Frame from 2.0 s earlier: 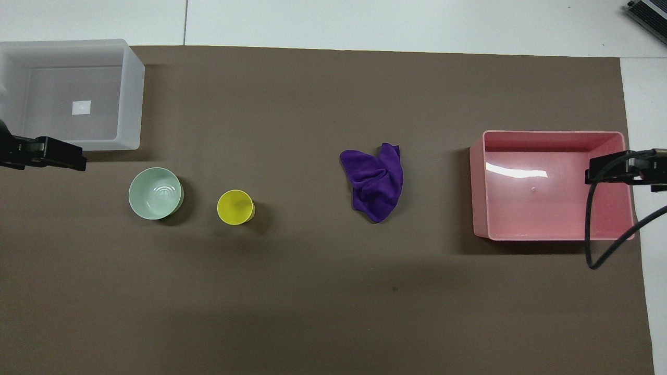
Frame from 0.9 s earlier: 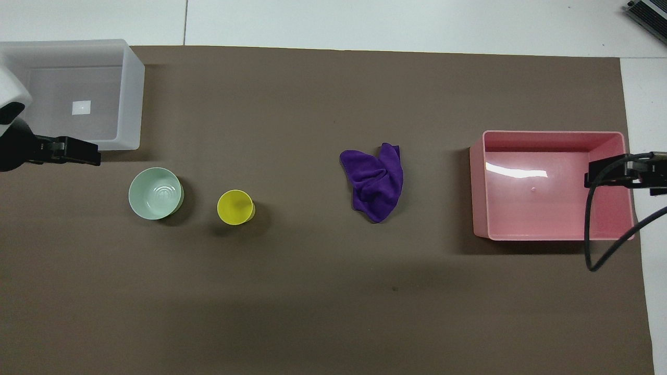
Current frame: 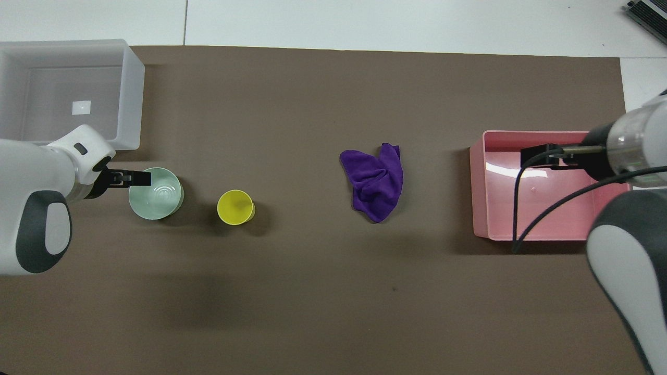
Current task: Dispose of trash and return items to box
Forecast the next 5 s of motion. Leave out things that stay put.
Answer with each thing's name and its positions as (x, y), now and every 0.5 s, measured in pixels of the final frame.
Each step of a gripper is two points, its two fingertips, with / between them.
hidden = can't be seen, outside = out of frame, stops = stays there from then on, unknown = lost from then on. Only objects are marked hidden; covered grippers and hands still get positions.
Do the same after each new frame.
pale green bowl: (156, 194) (156, 194) (159, 194) (145, 174) (111, 142) (82, 105) (79, 87) (97, 99) stops
purple cloth: (374, 181) (374, 181) (374, 181) (376, 182) (398, 176) (463, 162) (548, 169) (538, 193) (523, 195) stops
robot's left gripper: (145, 178)/(104, 179) (156, 186)/(119, 187) (148, 187)/(134, 188) (127, 179)/(125, 179) (87, 142)/(86, 142) (48, 97)/(46, 98) (56, 91)/(55, 91) (76, 103)/(75, 103) (81, 91)/(54, 95) (90, 92)/(45, 93) (168, 150)/(124, 150)
robot's right gripper: (575, 162)/(521, 161) (463, 153)/(422, 153) (396, 168)/(361, 171) (390, 177)/(370, 179) (393, 174)/(389, 174) (485, 146)/(480, 146) (557, 164)/(552, 163) (544, 188)/(540, 188) (555, 187)/(527, 185) (568, 170)/(528, 168) (572, 166)/(524, 161)

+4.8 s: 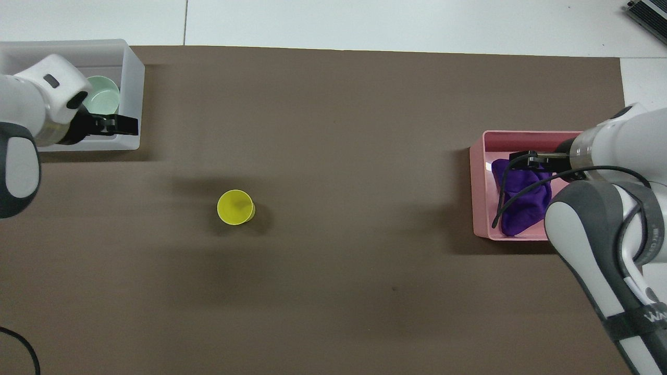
yellow cup: (236, 207) (236, 207) (237, 205) (232, 193) (188, 156) (114, 107) (81, 93) (87, 98) (92, 103) stops
robot's left gripper: (134, 129)/(89, 129) (208, 171)/(169, 170) (231, 196)/(203, 194) (223, 197)/(222, 197) (171, 153)/(170, 153) (88, 103)/(86, 103) (52, 89)/(50, 89) (68, 99)/(67, 99) (81, 101)/(68, 103) (88, 85)/(47, 89) (113, 105)/(64, 101)
robot's right gripper: (556, 169)/(512, 165) (606, 165)/(553, 158) (655, 183)/(594, 173) (648, 188)/(589, 179) (653, 191)/(592, 184) stops

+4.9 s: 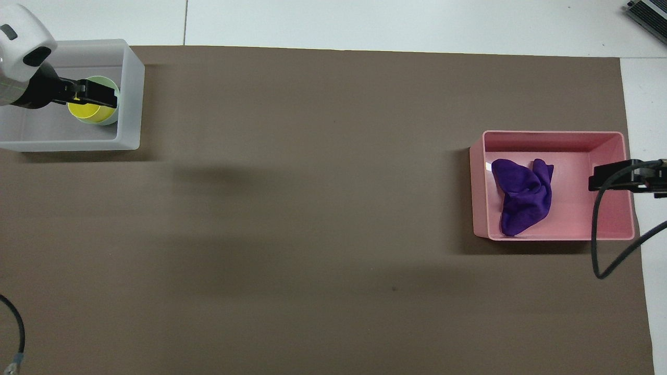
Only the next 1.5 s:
robot's left gripper: (111, 101)/(63, 98) (97, 150)/(43, 144) (81, 158)/(24, 152) (80, 160)/(23, 154)

